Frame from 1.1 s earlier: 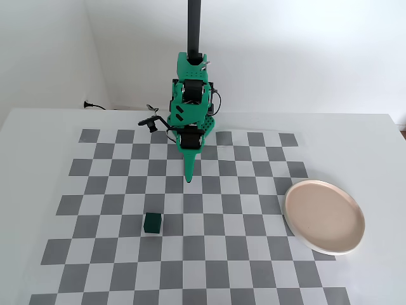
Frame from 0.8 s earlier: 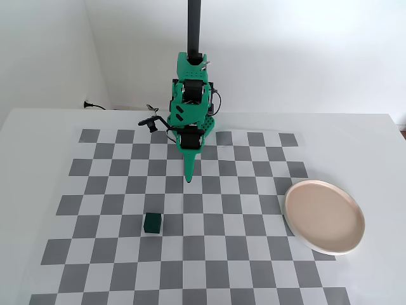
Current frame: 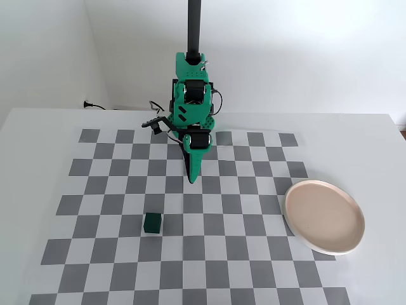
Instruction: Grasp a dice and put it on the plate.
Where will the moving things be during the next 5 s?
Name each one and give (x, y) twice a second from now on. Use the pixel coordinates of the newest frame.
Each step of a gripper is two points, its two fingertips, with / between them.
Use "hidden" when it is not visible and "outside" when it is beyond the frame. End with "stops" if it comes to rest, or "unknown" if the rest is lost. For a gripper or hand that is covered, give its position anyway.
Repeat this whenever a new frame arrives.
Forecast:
dark green cube: (152, 223) (152, 223) (152, 223) (152, 223) (152, 223) (152, 223) (154, 223) (155, 223) (158, 222) (169, 217) (228, 184)
gripper: (191, 184)/(191, 184) (188, 183)/(188, 183) (183, 186)/(188, 187) (181, 187)/(198, 188) (150, 199)/(170, 204) (134, 208)/(155, 214) (143, 214)/(166, 219) (144, 223)/(166, 228) (147, 227)/(160, 230) (161, 222)/(174, 223) (221, 192)/(234, 189)

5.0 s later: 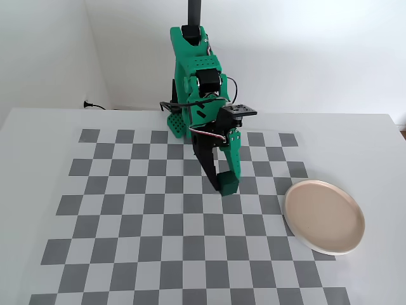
dark green cube: (228, 184) (271, 181) (308, 191) (336, 204) (346, 212) (353, 220) stops
gripper: (221, 192)/(234, 189) (266, 191)/(276, 185) (303, 200)/(310, 193) (333, 214)/(339, 205) (334, 210)/(343, 197) (325, 186)/(332, 179) (297, 141)/(297, 141) (237, 135)/(237, 135) (204, 159)/(204, 159) (190, 180)/(190, 180) (185, 185)/(185, 185)

